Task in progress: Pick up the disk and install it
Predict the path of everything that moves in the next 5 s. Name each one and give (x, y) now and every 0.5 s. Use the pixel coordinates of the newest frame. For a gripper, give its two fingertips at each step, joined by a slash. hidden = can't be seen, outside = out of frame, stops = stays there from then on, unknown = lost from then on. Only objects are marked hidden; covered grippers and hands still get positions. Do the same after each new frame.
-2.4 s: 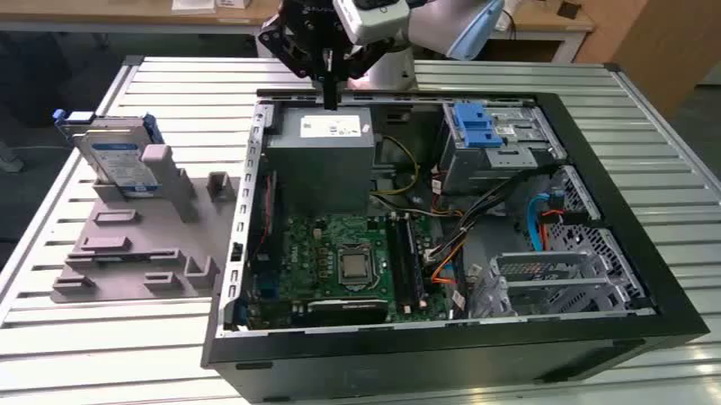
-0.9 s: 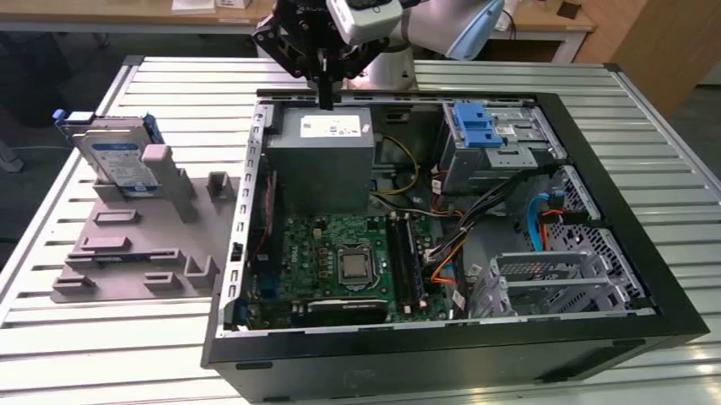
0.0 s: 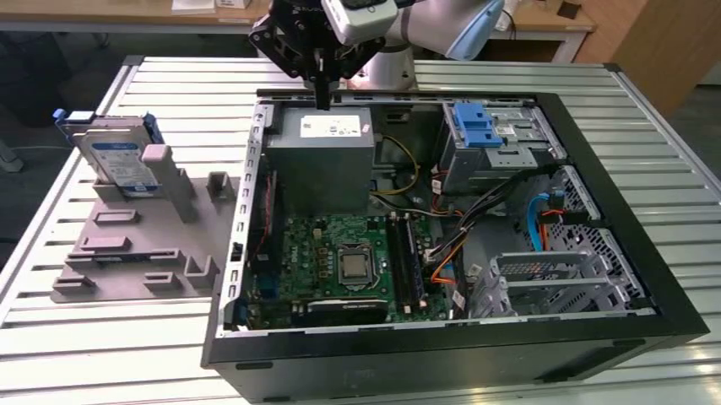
gripper: (326, 105)/(326, 105) (325, 105)/(325, 105) (324, 105)/(324, 105) (321, 105)/(321, 105) (318, 105)/(317, 105) (314, 105)/(314, 105) (312, 105)/(311, 105) (308, 105)/(308, 105) (305, 106)/(305, 106) (302, 106)/(301, 106) (299, 106)/(298, 106)

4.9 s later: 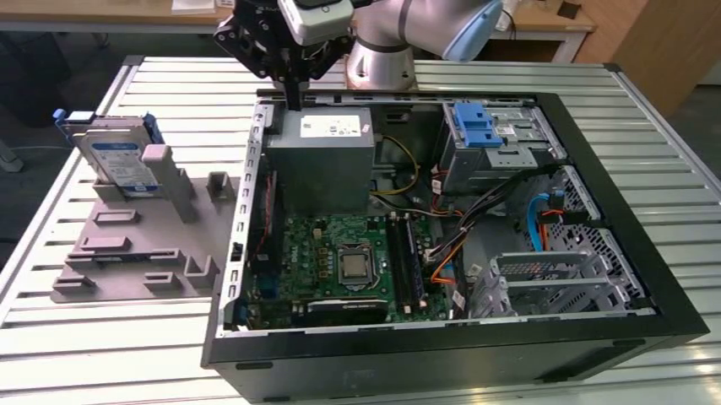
gripper: (299, 106)/(299, 106) (296, 106)/(296, 106) (293, 106)/(293, 106) (290, 106)/(290, 106) (287, 106)/(287, 106) (284, 106)/(284, 106) (281, 106)/(281, 106) (278, 106)/(278, 106) (276, 106)/(275, 106) (273, 106)/(272, 106) (269, 106)/(269, 106)

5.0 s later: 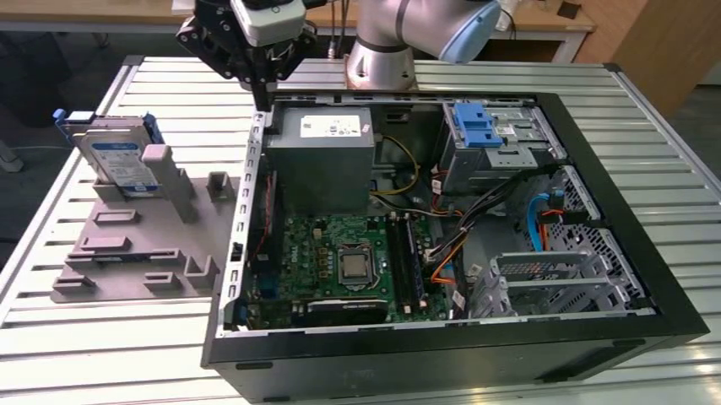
gripper: (269, 106)/(269, 106) (266, 106)/(266, 106) (262, 107)/(262, 107) (257, 107)/(257, 107) (255, 107)/(255, 107) (253, 107)/(252, 107) (250, 107)/(249, 107) (247, 107)/(246, 107) (244, 107)/(243, 107) (241, 108)/(240, 108) (238, 108)/(237, 108)

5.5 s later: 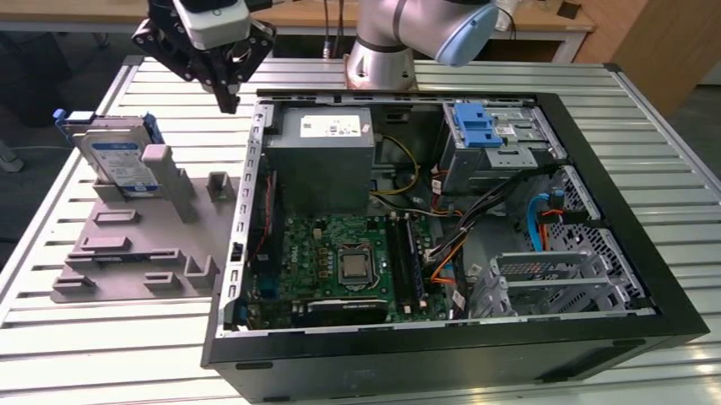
gripper: (234, 108)/(234, 108) (231, 108)/(231, 108) (228, 108)/(227, 108) (225, 109)/(224, 109) (221, 109)/(220, 109) (217, 109)/(216, 109) (213, 109)/(213, 109) (210, 109)/(209, 109) (206, 110)/(205, 110) (202, 110)/(202, 110) (196, 109)/(195, 109)

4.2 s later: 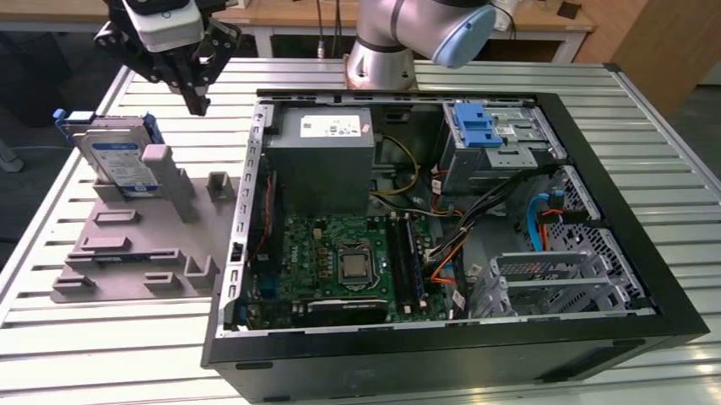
gripper: (204, 110)/(204, 110) (200, 110)/(199, 110) (192, 108)/(191, 108) (181, 106)/(181, 106) (174, 105)/(174, 105) (168, 105)/(168, 105) (167, 105)/(166, 105) (166, 105)/(166, 105) (162, 105)/(162, 105) (156, 104)/(156, 104) (151, 104)/(150, 104)

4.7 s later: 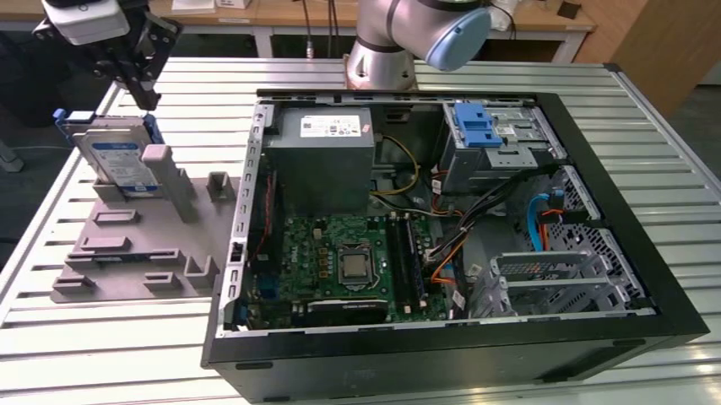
gripper: (154, 104)/(154, 104) (149, 104)/(148, 104) (142, 104)/(141, 104) (140, 104)/(140, 104) (139, 104)/(139, 104) (138, 104)/(137, 104) (135, 104)/(135, 104) (133, 104)/(133, 104) stops

